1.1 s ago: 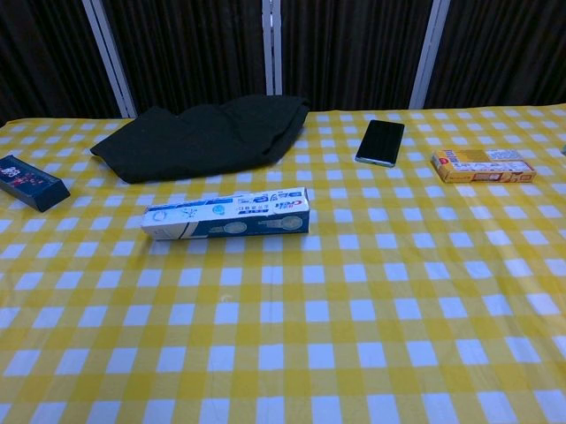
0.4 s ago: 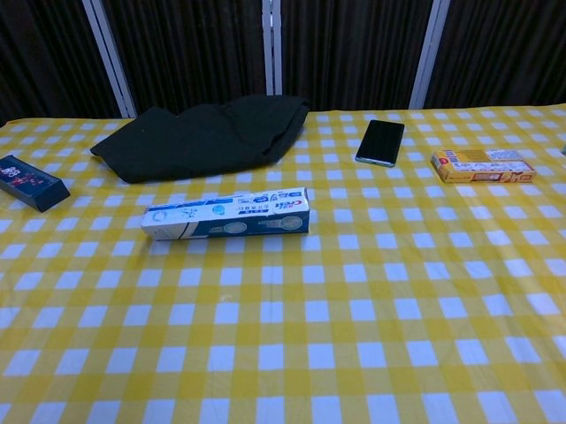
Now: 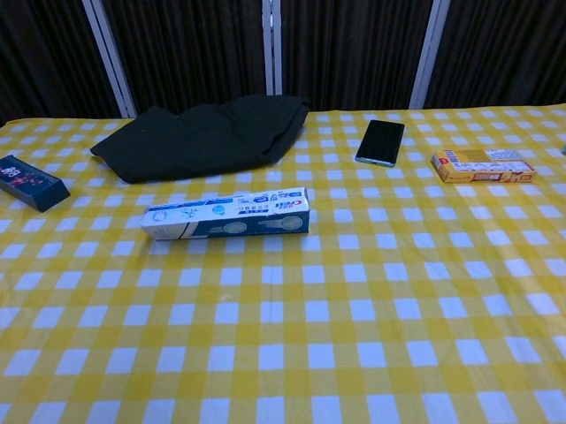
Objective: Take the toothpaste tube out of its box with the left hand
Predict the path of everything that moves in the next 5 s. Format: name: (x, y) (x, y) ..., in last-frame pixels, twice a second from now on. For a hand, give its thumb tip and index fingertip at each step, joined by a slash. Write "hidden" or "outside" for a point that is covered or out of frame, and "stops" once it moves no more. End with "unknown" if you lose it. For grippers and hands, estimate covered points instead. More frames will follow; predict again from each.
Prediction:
blue and white toothpaste box: (226, 215) (226, 215) (226, 215) (226, 215) (228, 213) (241, 202) (267, 168) (291, 89) (290, 14) (270, 13) (211, 78)
blue and white toothpaste tube: hidden hidden hidden hidden hidden hidden hidden (268, 154) (263, 156) (252, 155) (252, 156)
five-fingered robot hand: outside (0, 155)/(34, 73) (140, 194)/(179, 110) (218, 227)/(245, 162) (236, 231)/(257, 181) (250, 219)/(270, 181) (266, 183)/(281, 143) (282, 99)/(290, 68) (287, 11)/(296, 0) outside (195, 85)/(215, 49)

